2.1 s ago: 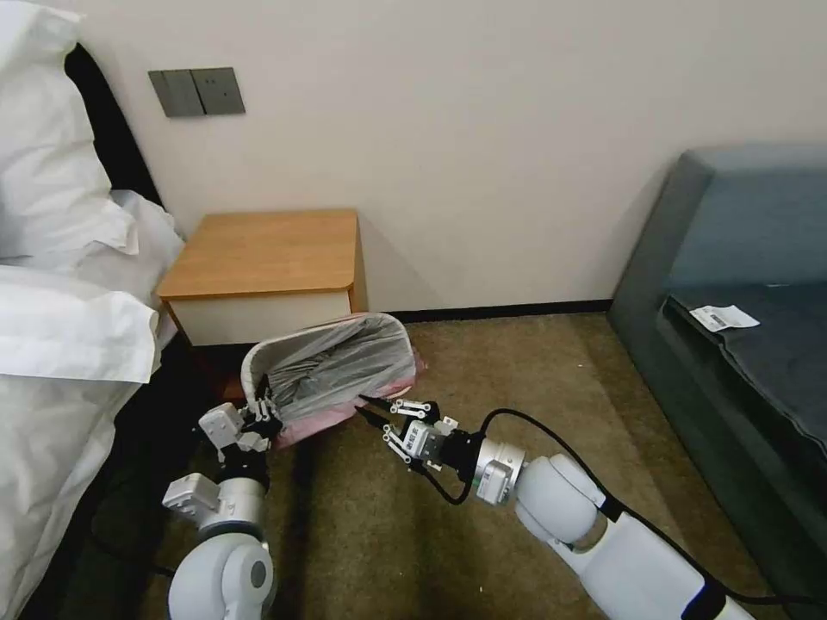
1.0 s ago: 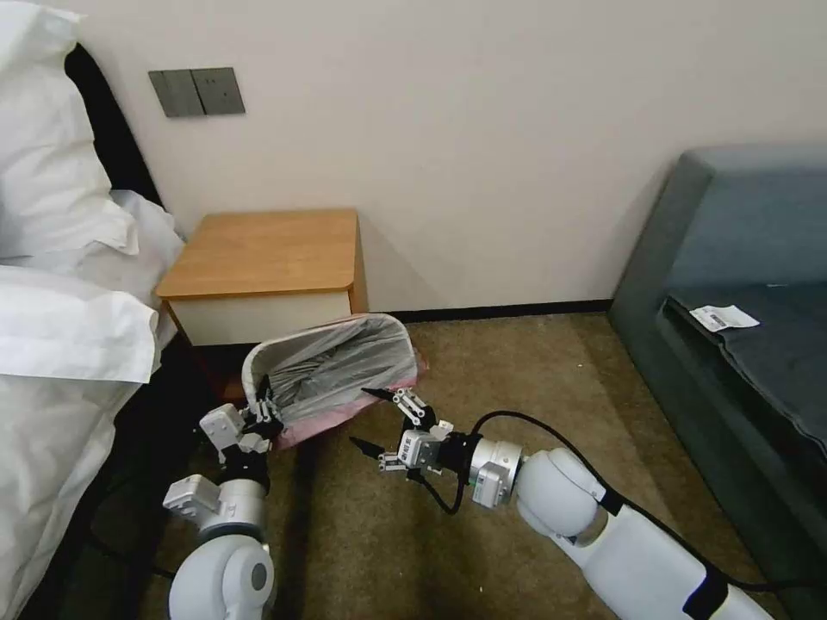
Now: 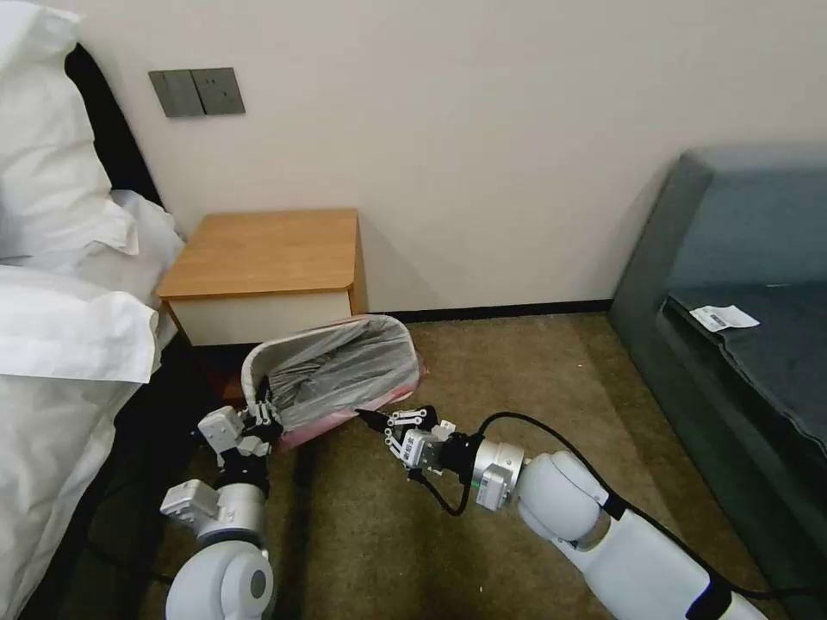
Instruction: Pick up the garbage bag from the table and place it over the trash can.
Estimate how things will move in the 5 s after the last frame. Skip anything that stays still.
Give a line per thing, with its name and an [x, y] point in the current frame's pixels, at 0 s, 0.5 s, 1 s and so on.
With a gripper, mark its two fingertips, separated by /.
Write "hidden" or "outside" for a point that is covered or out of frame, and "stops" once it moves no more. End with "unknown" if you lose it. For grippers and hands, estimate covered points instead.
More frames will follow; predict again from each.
light green trash can: [332, 380] [324, 375] [319, 373] [324, 378] [326, 379] [328, 379] [328, 378] [327, 372] [329, 364] [328, 384] [326, 403]
translucent garbage bag with red drawstring: [333, 378] [325, 375] [319, 373] [324, 378] [327, 380] [328, 380] [328, 378] [327, 372] [329, 364] [327, 384] [325, 403]
robot's right gripper: [360, 412]/[360, 413] [371, 421]/[371, 422] [395, 389]/[392, 396] [410, 386]/[410, 426] [405, 388]/[408, 422] [407, 399]/[407, 403] [403, 409]/[403, 409] [408, 411]/[408, 412] [418, 403]/[418, 403] [411, 407]/[410, 416] [416, 366]/[413, 371]

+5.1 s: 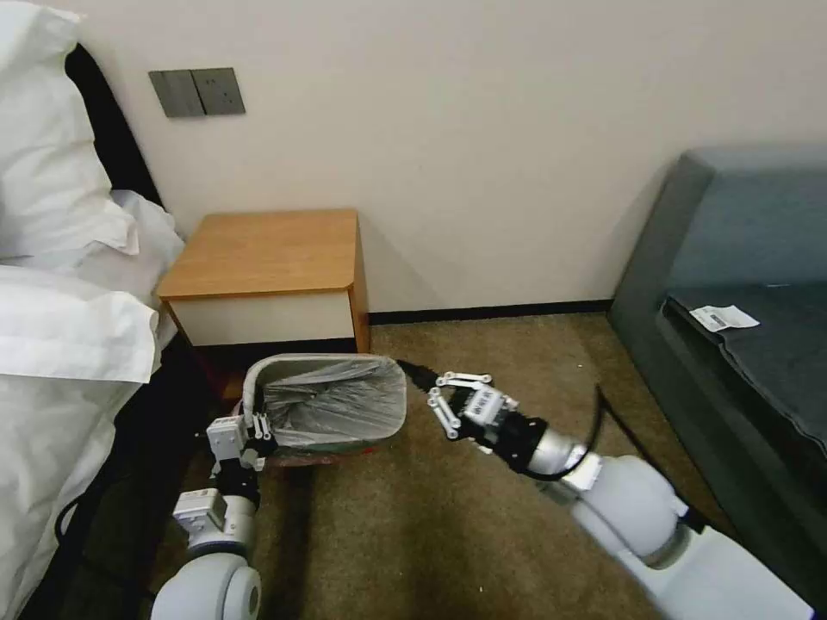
light green trash can: [326, 407] [334, 410] [348, 412] [358, 413] [367, 414] [379, 421] [368, 422] [364, 426] [376, 451] [383, 467] [385, 468]
translucent garbage bag with red drawstring: [324, 407] [333, 410] [346, 412] [355, 413] [365, 414] [377, 421] [366, 423] [363, 428] [376, 452] [383, 467] [385, 467]
robot's left gripper: [254, 387]/[259, 387] [263, 387]/[268, 386] [280, 392]/[285, 392] [289, 391]/[293, 391] [301, 387]/[305, 387] [321, 392]/[326, 392] [298, 396]/[303, 395] [297, 406]/[301, 405] [312, 434]/[316, 433] [322, 451]/[326, 450] [322, 451]/[326, 450]
robot's right gripper: [404, 363]/[404, 363] [364, 389]/[363, 389] [342, 398]/[342, 398] [346, 396]/[346, 397] [359, 392]/[359, 392] [359, 392]/[359, 392] [349, 400]/[349, 400] [352, 392]/[352, 393] [399, 330]/[391, 335] [448, 347]/[407, 367] [440, 368]/[386, 400]

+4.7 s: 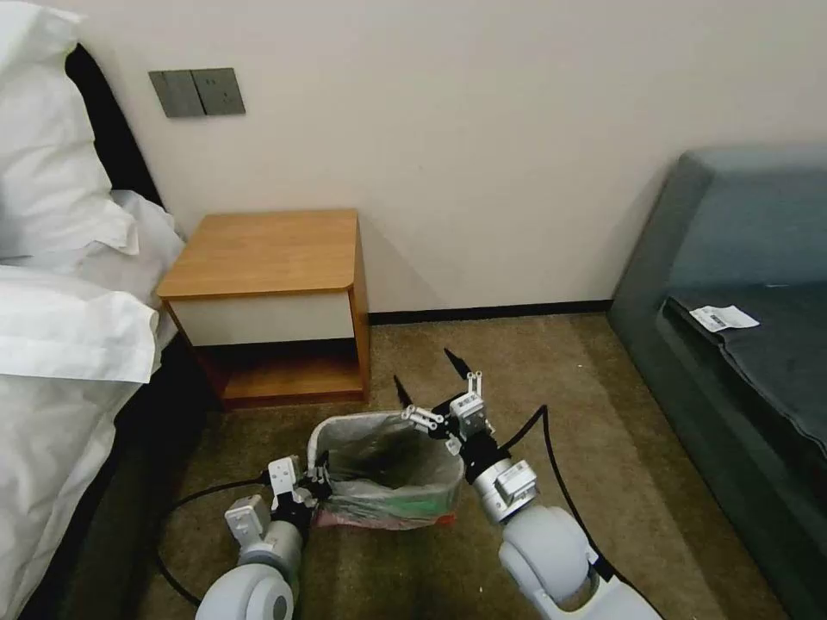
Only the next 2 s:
translucent garbage bag with red drawstring: [385, 470] [385, 465] [382, 461] [378, 456] [375, 452]
robot's left gripper: [322, 452]/[326, 451] [321, 451]/[329, 448] [309, 456]/[342, 444] [286, 455]/[336, 442] [273, 404]/[329, 401]
robot's right gripper: [448, 353]/[398, 378] [437, 371]/[384, 404] [436, 373]/[382, 406] [435, 371]/[381, 403] [484, 367]/[428, 378]

